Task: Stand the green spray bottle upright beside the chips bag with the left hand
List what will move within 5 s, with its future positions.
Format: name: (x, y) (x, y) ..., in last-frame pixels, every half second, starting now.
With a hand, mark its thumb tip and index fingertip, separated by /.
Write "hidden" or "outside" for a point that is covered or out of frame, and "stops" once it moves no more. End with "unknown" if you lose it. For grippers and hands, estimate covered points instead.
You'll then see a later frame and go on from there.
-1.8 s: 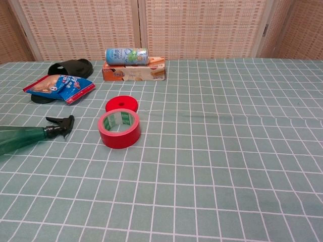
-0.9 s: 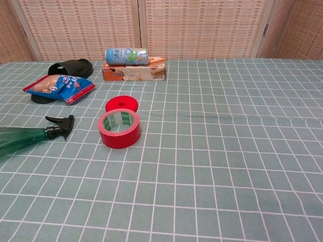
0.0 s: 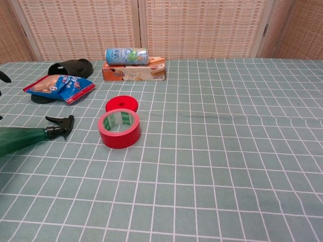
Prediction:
green spray bottle: (20, 139) (20, 139) (20, 139) (20, 139) (20, 139) (20, 139) (21, 140) (21, 142) (19, 136) (13, 108) (4, 39)
black five-fingered robot hand: (2, 117)/(10, 82) (20, 124)/(23, 93) (21, 126)/(23, 101) (19, 128)/(21, 109) (6, 124)/(11, 114) (13, 134)/(15, 117) (21, 141)/(21, 120) (25, 146)/(23, 129) (21, 142)/(17, 128) (16, 133)/(10, 120) outside

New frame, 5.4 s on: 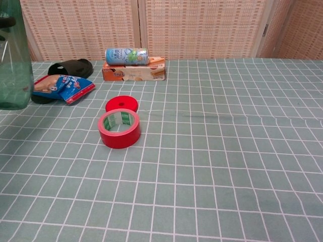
green spray bottle: (11, 55) (23, 53) (20, 61) (14, 73) (11, 90) (9, 99) stops
black five-fingered robot hand: (14, 21)/(1, 25) (22, 25)/(9, 20) (17, 34)/(5, 27) (9, 43)/(1, 40) (1, 52)/(0, 49) outside outside outside outside outside outside

